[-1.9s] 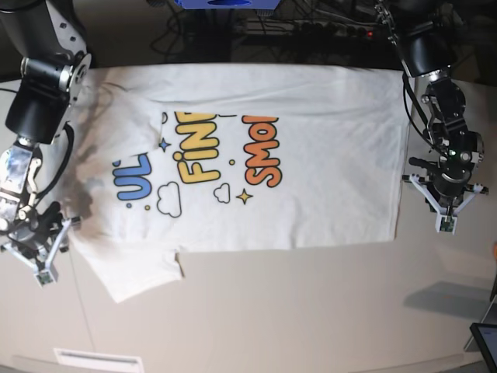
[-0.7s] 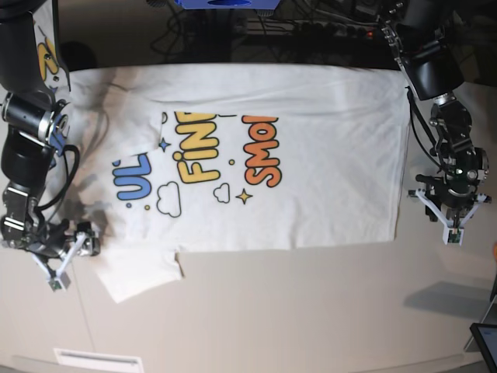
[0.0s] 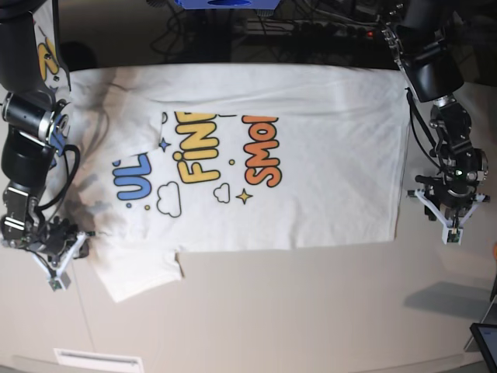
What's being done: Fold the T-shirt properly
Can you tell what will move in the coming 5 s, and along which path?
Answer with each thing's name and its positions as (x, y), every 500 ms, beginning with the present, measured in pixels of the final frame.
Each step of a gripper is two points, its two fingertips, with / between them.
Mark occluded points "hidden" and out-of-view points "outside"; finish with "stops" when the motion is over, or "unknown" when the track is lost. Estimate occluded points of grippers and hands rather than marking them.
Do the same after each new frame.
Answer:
robot's left gripper: (442, 213)/(429, 212) (436, 208)/(423, 207) (436, 208)/(423, 207) (436, 208)/(423, 208) (433, 224)/(398, 233) (414, 244)/(385, 256) (389, 248)/(359, 256) (383, 243)/(372, 247) (377, 243)/(376, 243) (384, 250)/(382, 250) (387, 249)/(386, 249)
robot's right gripper: (85, 253)/(81, 254) (89, 256)/(79, 258) (98, 251)/(78, 253) (90, 250)/(87, 251) (89, 250)/(87, 251) (89, 250)/(87, 250) (90, 250)/(88, 251) (90, 250)/(88, 251) (90, 250)/(88, 251) (87, 261)/(85, 261) (86, 263)/(84, 264)

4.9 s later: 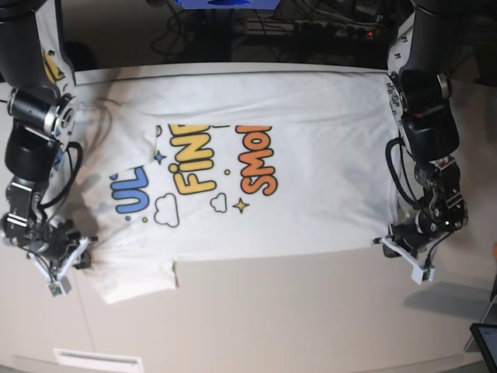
white printed T-shirt: (223, 172) (220, 173) (220, 166) (219, 162) (219, 156) (218, 151) stops
robot's left gripper: (384, 249)/(382, 250) (390, 240)/(389, 240) (389, 228)/(388, 228) (405, 228)/(404, 228) (403, 219)/(402, 218) (396, 194)/(395, 194) (376, 182)/(375, 182) (384, 182)/(383, 182) (396, 194)/(375, 186) (414, 198)/(392, 191) (438, 198)/(416, 194)
robot's right gripper: (86, 266)/(84, 266) (78, 266)/(76, 267) (74, 258)/(71, 258) (76, 253)/(74, 253) (71, 241)/(68, 242) (75, 224)/(72, 225) (78, 222)/(76, 223) (79, 221)/(77, 222) (72, 218)/(56, 221) (32, 227)/(15, 230) (92, 258)/(76, 266)

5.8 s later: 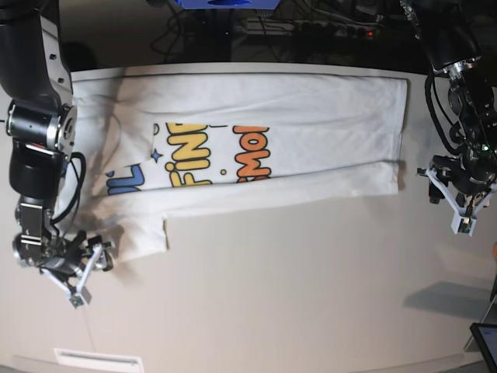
white printed T-shirt: (214, 149) (214, 149) (214, 149) (214, 150) (214, 149) (215, 146) (216, 143) (215, 141) stops
robot's left gripper: (451, 198)/(430, 193) (451, 197)/(429, 193) (452, 197)/(430, 193) (451, 197)/(430, 193) (449, 192)/(428, 188) (448, 193)/(427, 189) (445, 193)/(424, 188) (433, 192)/(412, 186) (430, 193)/(409, 186) (430, 192)/(409, 185) (430, 197)/(409, 191)
robot's right gripper: (109, 267)/(89, 272) (101, 266)/(81, 270) (107, 259)/(87, 262) (98, 260)/(97, 260) (91, 252)/(89, 252) (82, 249)/(81, 250) (69, 223)/(68, 223) (59, 205)/(58, 205) (64, 179)/(63, 180) (67, 154)/(65, 155) (48, 141)/(31, 150)

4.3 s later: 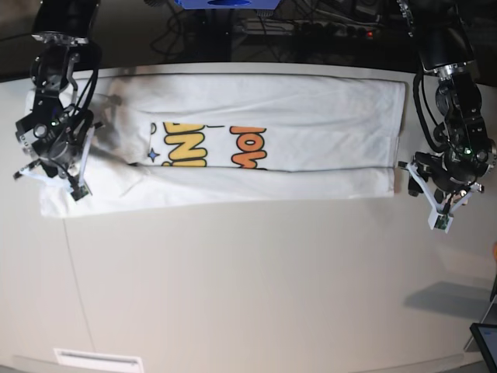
white printed T-shirt: (214, 140) (213, 139) (213, 138) (213, 138) (213, 138) (213, 138) (213, 138) (213, 138) (213, 138) (214, 136) (223, 133)
robot's left gripper: (430, 191)/(409, 185) (430, 192)/(409, 186) (412, 218)/(390, 214) (401, 192)/(391, 190) (410, 180)/(390, 176) (398, 180)/(378, 176) (395, 181)/(375, 178) (381, 183)/(375, 182) (381, 173)/(380, 172) (385, 149)/(383, 148) (395, 150)/(394, 150)
robot's right gripper: (66, 164)/(64, 165) (64, 147)/(56, 152) (33, 160)/(16, 168) (24, 155)/(6, 160) (25, 154)/(7, 159) (27, 146)/(9, 152) (27, 146)/(9, 152) (28, 149)/(10, 155) stops

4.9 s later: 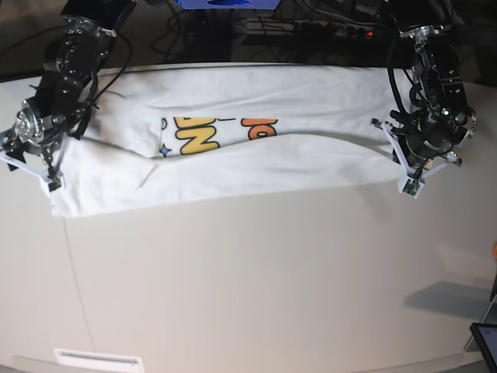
white printed T-shirt: (223, 133) (223, 133) (223, 133) (223, 133) (221, 140) (217, 163) (214, 181) stops
robot's left gripper: (396, 152)/(394, 151) (395, 142)/(392, 140) (399, 147)/(383, 137) (346, 145)/(346, 145) (347, 130)/(347, 130) (347, 155)/(347, 155) (347, 181)/(347, 181) (354, 177)/(354, 177) (414, 173)/(414, 173) (459, 151)/(442, 154) (467, 149)/(447, 153)
robot's right gripper: (32, 149)/(14, 155) (30, 156)/(12, 161) (30, 156)/(12, 162) (67, 163)/(66, 163) (69, 144)/(69, 144) (69, 166)/(68, 166) (65, 185)/(64, 185) (66, 190)/(65, 190) (61, 192)/(60, 192) (68, 162)/(67, 162) (68, 162)/(67, 162)

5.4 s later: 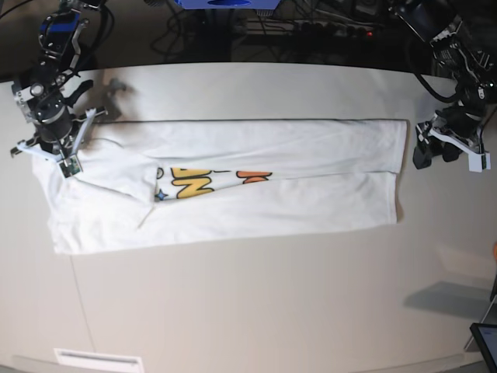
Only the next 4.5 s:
robot's left gripper: (440, 156)/(415, 160) (433, 167)/(409, 172) (409, 169)/(386, 174) (401, 179)/(380, 185) (391, 180)/(370, 185) (391, 179)/(370, 184) (391, 179)/(370, 184) (377, 180)/(364, 182) (370, 178)/(369, 178) (362, 194)/(360, 194)
robot's right gripper: (68, 161)/(67, 161) (68, 161)/(67, 161) (68, 160)/(67, 161) (68, 160)/(67, 161) (69, 160)/(68, 161) (112, 171)/(112, 171) (118, 183)/(118, 183) stops

